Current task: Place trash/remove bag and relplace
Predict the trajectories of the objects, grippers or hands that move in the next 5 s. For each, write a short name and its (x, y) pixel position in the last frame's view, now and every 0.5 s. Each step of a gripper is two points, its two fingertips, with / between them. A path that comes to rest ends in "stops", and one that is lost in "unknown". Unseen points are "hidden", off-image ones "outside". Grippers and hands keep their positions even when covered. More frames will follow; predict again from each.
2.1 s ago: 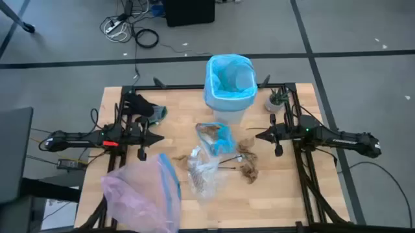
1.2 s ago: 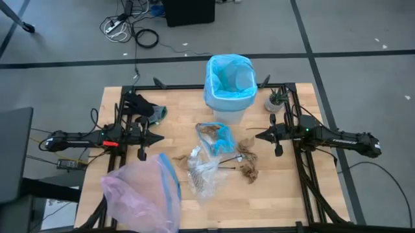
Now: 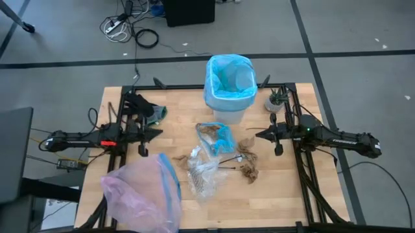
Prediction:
crumpled brown paper: (246, 150) (246, 150) (246, 150) (246, 150) (246, 150) (246, 150) hidden (243, 141) (235, 114) (227, 86) (226, 79)
thin dark sticks: (217, 165) (217, 165) (217, 165) (217, 165) (217, 165) (217, 165) (214, 167) (210, 170) stops
small foil scrap: (239, 158) (239, 158) (239, 158) (239, 158) (239, 158) (239, 158) hidden (230, 164) stops
robot's left gripper: (163, 132)/(163, 132) (139, 114)/(139, 115) (128, 111)/(128, 112) (146, 113)/(146, 113) (177, 123)/(177, 125) (185, 125)/(187, 130) (187, 123)/(188, 127) (187, 120)/(188, 125) (188, 119)/(189, 123) (188, 122)/(189, 126) (187, 118)/(189, 122)
robot's right gripper: (256, 135)/(256, 135) (262, 121)/(262, 121) (257, 129)/(257, 129) (252, 125)/(252, 125) (252, 155)/(255, 147) (248, 159)/(250, 150) (247, 162)/(247, 161) (246, 152)/(246, 152) (230, 90)/(230, 90) (222, 83)/(222, 82) (225, 77)/(231, 70)

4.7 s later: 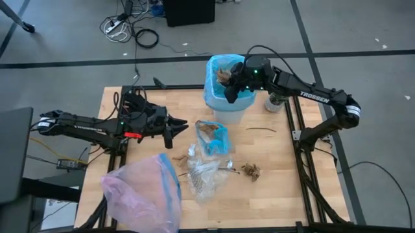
crumpled brown paper: (224, 76) (227, 81) (230, 85) stops
twisted brown paper: (207, 128) (207, 128) (207, 128) (207, 128) (207, 128) (207, 128) (207, 128) (207, 128) (207, 128) (207, 128) (216, 129)
robot's left gripper: (188, 122)/(189, 126) (187, 114)/(189, 119) (186, 113)/(188, 117) (186, 112)/(187, 116) (185, 114)/(187, 118) (187, 119)/(189, 123) (195, 135)/(197, 139) (197, 138)/(199, 143) (196, 130)/(199, 136) (193, 127)/(199, 134) (209, 125)/(216, 134)
robot's right gripper: (221, 83)/(224, 80) (229, 75)/(235, 69) (276, 100)/(283, 94) (266, 133)/(272, 127) (260, 135)/(263, 129) (240, 134)/(243, 130) (239, 131)/(242, 127) (240, 131)/(243, 128) (240, 133)/(243, 129) (239, 136)/(241, 133) (239, 138)/(242, 135)

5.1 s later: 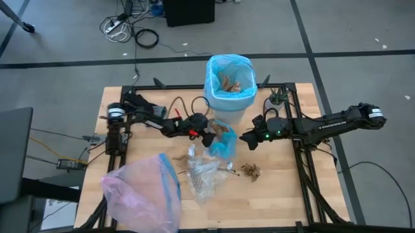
small blue and clear zip bag: (221, 140) (223, 141) (221, 145) (221, 119) (227, 89) (233, 82) (235, 82) (234, 82) (234, 80) (230, 79) (229, 81)
twisted brown paper: (218, 129) (221, 130) (223, 135) stops
small foil scrap: (230, 166) (231, 167) (233, 172) stops
robot's left gripper: (210, 127)/(217, 135) (217, 135)/(217, 136) (219, 142)/(219, 142) (212, 104)/(212, 104) (220, 67)/(220, 67) (227, 69)/(227, 69) (226, 73)/(226, 74) (225, 73)/(229, 81) (229, 70)/(233, 78) (228, 81)/(233, 89) (223, 89)/(226, 97)
robot's right gripper: (239, 138)/(242, 135) (240, 137)/(242, 134) (239, 137)/(242, 134) (238, 136)/(241, 133) (238, 135)/(240, 132) (239, 134)/(241, 131) (239, 130)/(242, 127) (236, 117)/(236, 113) (249, 83)/(249, 83) (239, 75)/(239, 75) (231, 85)/(231, 85)

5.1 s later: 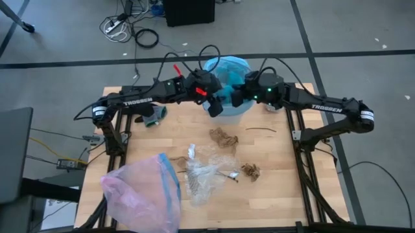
robot's left gripper: (221, 88)/(225, 97) (222, 82)/(226, 92) (225, 74)/(230, 84) (226, 77)/(230, 86) (231, 72)/(235, 81) (227, 80)/(231, 88) (230, 86)/(233, 95) (229, 86)/(232, 95) (223, 90)/(227, 99) (217, 65)/(223, 75) (212, 71)/(218, 80)
robot's right gripper: (232, 85)/(232, 85) (241, 80)/(244, 78) (250, 78)/(253, 75) (252, 77)/(255, 74) (250, 82)/(253, 79) (239, 90)/(242, 86) (236, 84)/(238, 80) (227, 86)/(228, 84) (230, 81)/(230, 81) (224, 93)/(224, 93) (226, 88)/(231, 83)

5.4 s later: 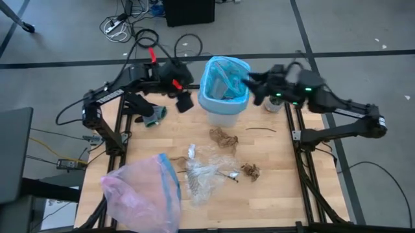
crumpled clear plastic wrap: (207, 177) (207, 177) (207, 177) (207, 177) (207, 177) (211, 176) (214, 176) (217, 161) (219, 136) (221, 111) (228, 90)
thin dark sticks: (209, 173) (209, 173) (209, 173) (209, 173) (209, 173) (211, 173) (212, 173) (210, 170) (206, 165) (202, 160) (202, 160)
flat brown scrap: (181, 162) (181, 162) (181, 162) hidden hidden hidden hidden hidden hidden (175, 151) (175, 151)
robot's left gripper: (187, 85)/(191, 94) (172, 131)/(173, 140) (176, 147)/(178, 155) (186, 157)/(184, 166) (194, 169)/(188, 177) (206, 173)/(196, 185) (203, 175)/(199, 181) (198, 172)/(198, 173) (206, 147)/(206, 147) (213, 116)/(213, 116) (216, 83)/(216, 83)
robot's right gripper: (243, 78)/(248, 72) (274, 77)/(277, 72) (258, 85)/(262, 81) (253, 86)/(257, 82) (252, 87)/(256, 84) (249, 88)/(254, 85) (249, 87)/(253, 84) (249, 88)/(252, 85) (251, 87)/(254, 84) (254, 89)/(256, 86) (255, 79)/(256, 75)

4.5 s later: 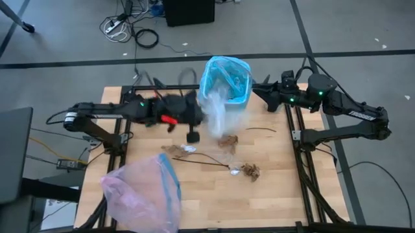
crumpled clear plastic wrap: (221, 111) (228, 90) (230, 81) (228, 82) (226, 83) (224, 84) (223, 85) (225, 86) (227, 86) (229, 86) (222, 87)
trash bin with blue liner: (225, 91) (225, 91) (225, 91) (226, 91) (226, 92) (226, 93) (225, 94) (224, 94) (223, 92) (223, 90) (217, 89)
robot's left gripper: (213, 116)/(213, 116) (216, 83)/(216, 83) (221, 86)/(221, 86) (220, 89)/(221, 92) (218, 78)/(220, 85) (215, 75)/(217, 82) (215, 73)/(217, 80) (214, 70)/(217, 77) (227, 79)/(228, 85) (228, 89)/(229, 91) (220, 89)/(221, 90)
robot's right gripper: (254, 89)/(256, 86) (255, 79)/(256, 75) (229, 84)/(231, 80) (224, 81)/(227, 78) (225, 82)/(229, 80) (227, 86)/(231, 85) (227, 82)/(230, 78) (235, 82)/(238, 79) (263, 71)/(263, 70) (264, 77)/(264, 77) (261, 78)/(261, 78)

